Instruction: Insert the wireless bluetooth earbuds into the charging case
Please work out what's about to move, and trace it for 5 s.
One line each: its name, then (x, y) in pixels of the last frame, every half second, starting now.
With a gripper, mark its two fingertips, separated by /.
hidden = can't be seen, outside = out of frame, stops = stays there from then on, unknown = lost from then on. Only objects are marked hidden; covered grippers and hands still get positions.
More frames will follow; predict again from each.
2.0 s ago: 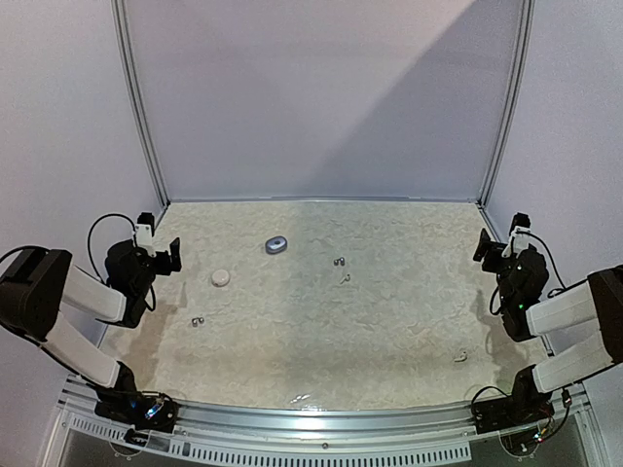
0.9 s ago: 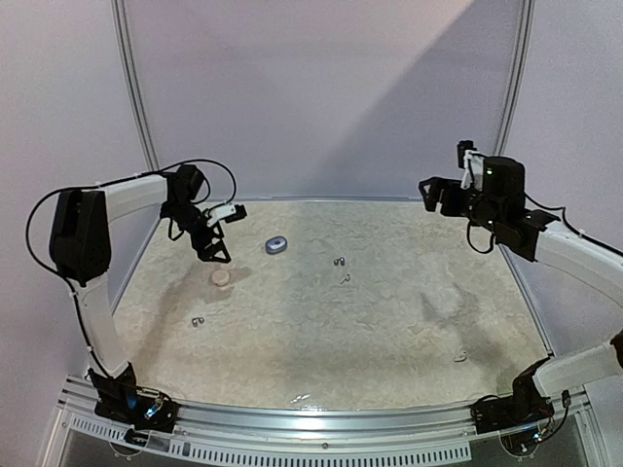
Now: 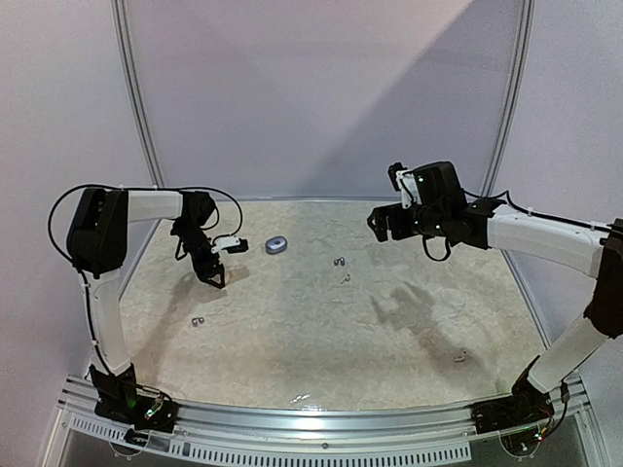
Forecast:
pink charging case: (220, 276) (220, 273) (257, 205) (284, 201) (284, 199) (291, 195) (297, 177) (295, 177) (295, 178) (296, 184) (298, 190)
robot's left gripper: (218, 273)/(223, 287) (220, 271)/(223, 283) (259, 197)/(261, 218) (285, 188)/(286, 212) (285, 185)/(288, 209) (278, 172)/(285, 214) (283, 173)/(278, 194) (294, 179)/(290, 190) (295, 183)/(292, 189) (296, 185)/(294, 192) (295, 195)/(293, 203)
robot's right gripper: (369, 222)/(403, 214) (366, 214)/(401, 206) (333, 168)/(356, 172) (284, 189)/(304, 192) (284, 193)/(289, 194) (288, 202)/(293, 201) (299, 181)/(302, 175) (297, 180)/(300, 173) (297, 180)/(300, 173) (294, 179)/(306, 161) (297, 175)/(310, 159)

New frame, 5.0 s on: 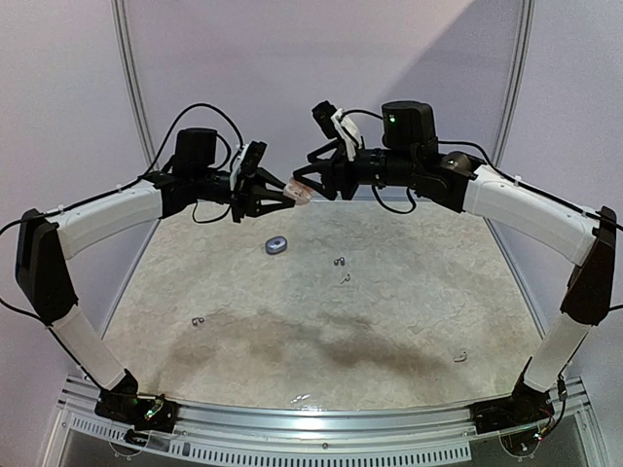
pink charging case: (298, 191) (296, 179) (293, 169) (280, 165) (278, 164) (276, 163) stops
pale wireless earbud: (461, 357) (461, 357) (461, 357) (461, 357) (461, 357) (461, 357) (460, 356) (454, 351) (453, 349) (451, 349) (447, 343)
robot's left gripper: (295, 196)/(293, 203) (294, 186)/(294, 192) (290, 177)/(291, 183) (277, 173)/(278, 179) (275, 171)/(277, 177) (273, 170)/(274, 176) stops
robot's right gripper: (297, 175)/(310, 158) (333, 136)/(357, 128) (453, 225)/(477, 240) (455, 331)/(474, 338) (451, 343)/(467, 351) (458, 349)/(475, 357) (457, 350)/(466, 355) (456, 342)/(462, 345) (452, 342)/(463, 347) (448, 344)/(455, 346) (449, 342)/(453, 344)

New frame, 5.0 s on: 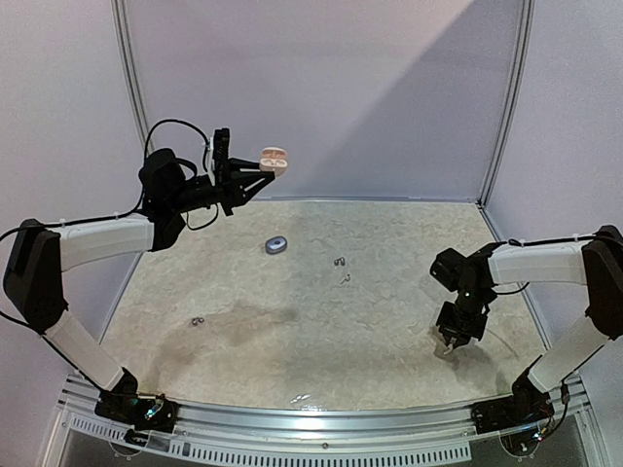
pink charging case: (274, 161) (274, 158) (293, 163) (292, 169) (285, 152) (284, 145) (284, 146) (288, 160) (289, 177) stops
pale wireless earbud: (449, 348) (415, 245) (327, 144) (305, 150) (315, 122) (306, 133) (295, 144) (292, 144) (293, 143) (291, 153) (289, 164)
robot's left gripper: (270, 169)/(272, 175) (271, 165)/(273, 171) (290, 170)/(292, 177) (291, 177)/(292, 186) (283, 159)/(287, 167) (279, 149)/(285, 157) (281, 152)/(286, 159) (290, 171)/(292, 179) (288, 183)/(284, 191) stops
robot's right gripper: (449, 343)/(453, 345) (419, 252)/(424, 253) (328, 131)/(334, 129) (292, 145)/(297, 140) (314, 101)/(321, 98) (300, 129)/(306, 128) (289, 131)/(296, 129) (281, 140)/(287, 137) (293, 134)/(295, 126) (286, 167)/(286, 158) (284, 174)/(284, 165)

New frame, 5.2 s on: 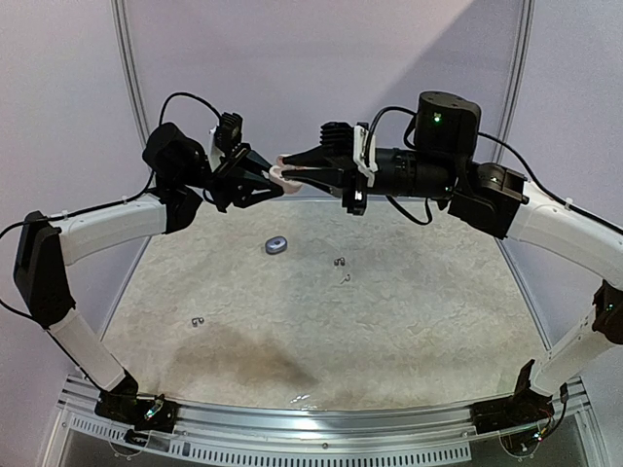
pink charging case: (286, 174) (286, 174) (286, 173) (286, 172) (286, 171) (286, 168) (287, 165) (287, 162) (287, 159) stops
pale wireless earbud: (288, 167) (285, 168) (285, 169) (285, 168) (285, 167) (286, 163) (286, 157) (287, 154) (286, 156) (290, 156) (292, 156)
robot's left gripper: (288, 182)/(283, 190) (288, 182)/(283, 190) (288, 181)/(283, 189) (288, 180)/(283, 189) (288, 179)/(283, 187) (289, 178)/(284, 186) (289, 172)/(284, 180) (289, 168)/(284, 176) (289, 168)/(285, 175) stops
robot's right gripper: (284, 173)/(284, 164) (281, 173)/(282, 164) (282, 174)/(283, 166) (282, 174)/(283, 165) (281, 171)/(282, 162) (281, 172)/(284, 162) (284, 162)/(287, 153) (283, 156)/(287, 148) (283, 164)/(288, 152) (280, 167)/(289, 148) (279, 162)/(290, 137)

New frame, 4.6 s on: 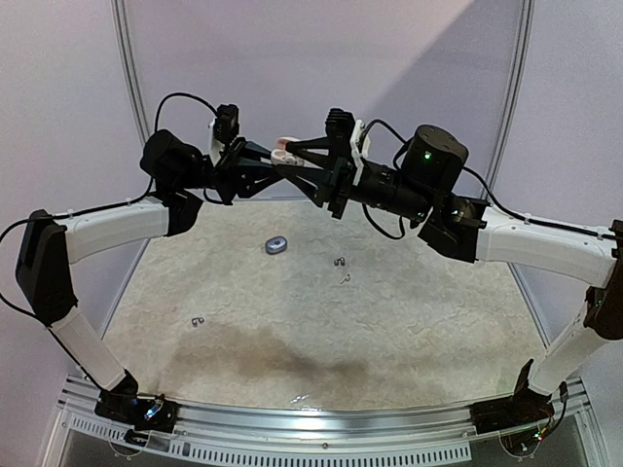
robot's right gripper: (280, 168)/(289, 148) (279, 159)/(291, 133) (294, 144)/(294, 144) (287, 157)/(287, 157) (290, 161)/(290, 161) (306, 147)/(306, 147) (304, 144)/(308, 138) (295, 151)/(299, 145) (294, 159)/(302, 147) (314, 113)/(332, 104) (293, 139)/(316, 138)

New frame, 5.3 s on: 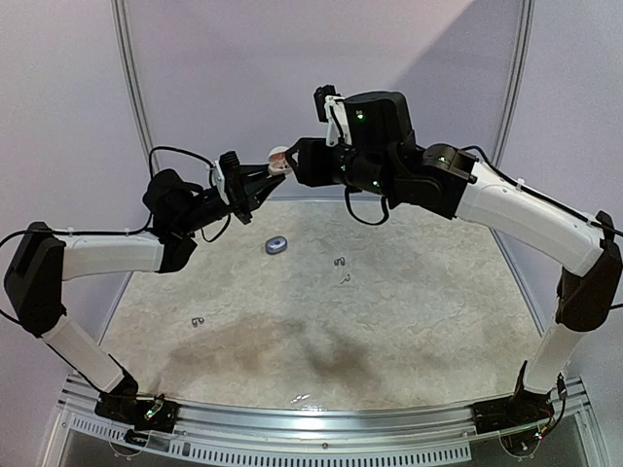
pink charging case: (281, 161) (282, 161) (282, 161) (281, 160) (280, 158) (280, 157) (282, 160) (288, 168) (290, 193) (292, 213) (292, 215)
pale wireless earbud: (287, 162) (287, 163) (287, 163) (286, 162) (285, 161) (285, 160) (287, 164) (293, 172) (296, 197) (297, 217) (297, 220)
robot's left gripper: (279, 167)/(283, 175) (280, 168)/(284, 176) (280, 169)/(284, 177) (278, 165)/(283, 173) (277, 163)/(282, 171) (276, 162)/(281, 170) (278, 165)/(283, 173) (283, 174)/(287, 183) (291, 205)/(291, 214) (291, 215)/(289, 224) (291, 217)/(289, 227)
robot's right gripper: (286, 156)/(308, 155) (284, 160)/(303, 159) (285, 163)/(297, 161) (283, 160)/(290, 159) (281, 161)/(290, 160) (282, 159)/(288, 159) (287, 158)/(292, 157) (293, 155)/(298, 152) (283, 178)/(286, 172) (282, 213)/(283, 207) (285, 216)/(286, 210)

